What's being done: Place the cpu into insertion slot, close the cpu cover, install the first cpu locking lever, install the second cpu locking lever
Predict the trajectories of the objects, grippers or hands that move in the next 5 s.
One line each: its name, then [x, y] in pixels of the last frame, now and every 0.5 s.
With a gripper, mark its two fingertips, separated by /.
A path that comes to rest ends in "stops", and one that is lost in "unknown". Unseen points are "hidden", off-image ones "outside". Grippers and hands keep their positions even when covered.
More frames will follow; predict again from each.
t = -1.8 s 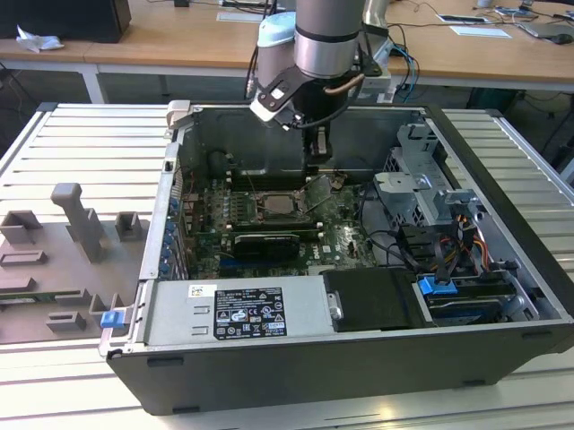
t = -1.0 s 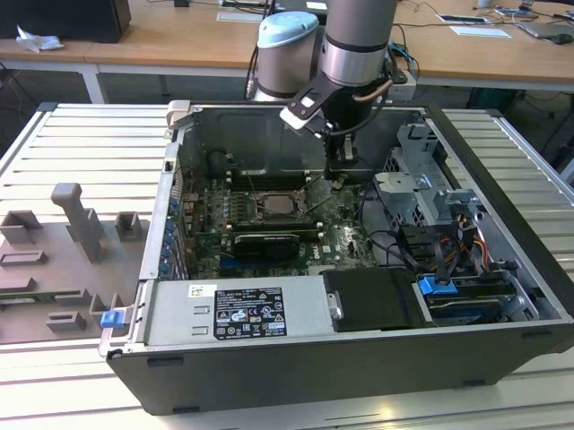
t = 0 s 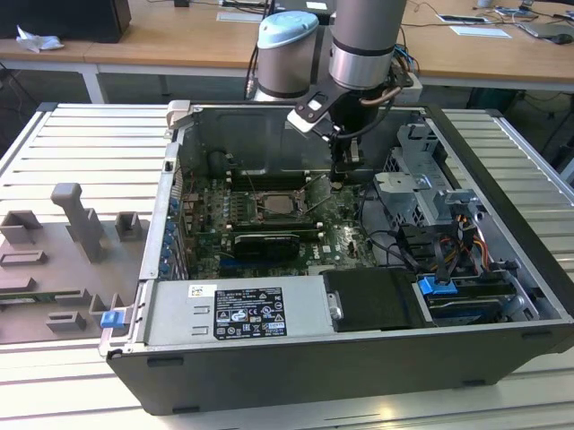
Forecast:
metal CPU cover: [316, 193] [316, 193] [315, 193] [312, 191] [308, 189] [305, 188] [302, 187] [300, 187] [291, 193] [279, 205] [279, 205]
gripper: [337, 181]/[337, 181] [339, 184]/[339, 183] [338, 187]/[338, 186] [329, 187]/[329, 187] [323, 187]/[323, 187] [320, 187]/[320, 187] [315, 187]/[315, 187] [312, 187]/[312, 187] [308, 187]/[308, 187] [304, 187]/[304, 187] [298, 187]/[298, 187]

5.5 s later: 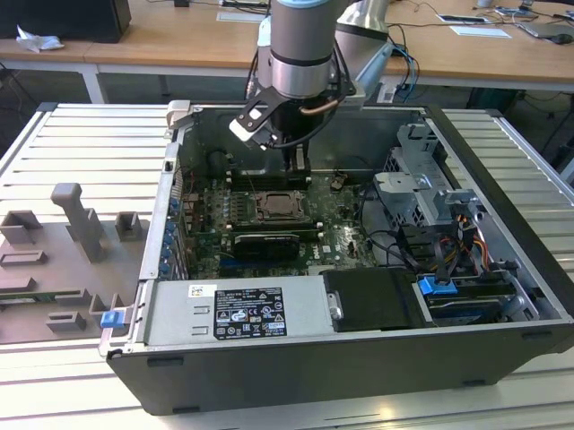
gripper: [291, 188]/[291, 188] [289, 188]/[289, 188] [287, 189]/[287, 189] [283, 191]/[283, 190] [279, 192]/[279, 192] [278, 193]/[278, 193] [278, 191]/[278, 191] stops

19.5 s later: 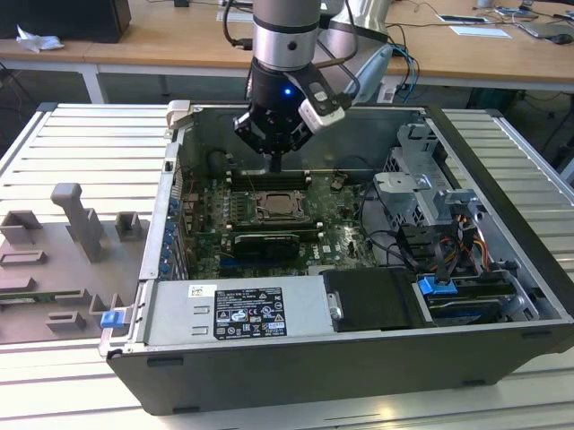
gripper: [275, 172]/[274, 172] [269, 172]/[268, 172] [267, 173]/[266, 173] [266, 173]/[266, 173] [264, 173]/[263, 173] [256, 174]/[256, 174] [248, 177]/[248, 177] [240, 179]/[240, 179] [236, 178]/[236, 178] [236, 175]/[236, 175] [236, 173]/[236, 173]

